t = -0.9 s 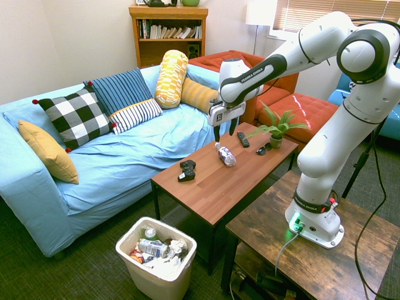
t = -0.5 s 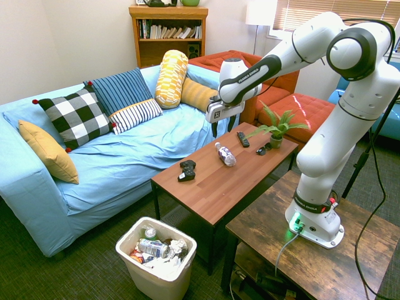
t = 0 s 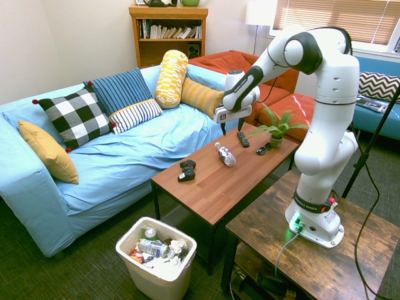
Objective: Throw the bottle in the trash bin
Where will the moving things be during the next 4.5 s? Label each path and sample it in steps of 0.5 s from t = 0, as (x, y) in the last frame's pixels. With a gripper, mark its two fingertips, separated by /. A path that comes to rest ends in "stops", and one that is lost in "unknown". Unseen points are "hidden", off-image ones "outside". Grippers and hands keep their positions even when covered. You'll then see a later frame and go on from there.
clear plastic water bottle: (226, 155) (226, 155) (226, 155) (226, 155) (224, 147) (212, 144) (187, 165) (173, 197) (166, 208) (161, 216)
robot gripper: (224, 136)/(239, 131) (220, 147)/(234, 142) (220, 153)/(233, 148) (219, 158)/(231, 154) (218, 151)/(228, 148) (207, 148)/(216, 143) (180, 170)/(190, 162) (166, 202)/(176, 193) (159, 214)/(169, 205) (154, 223)/(165, 212)

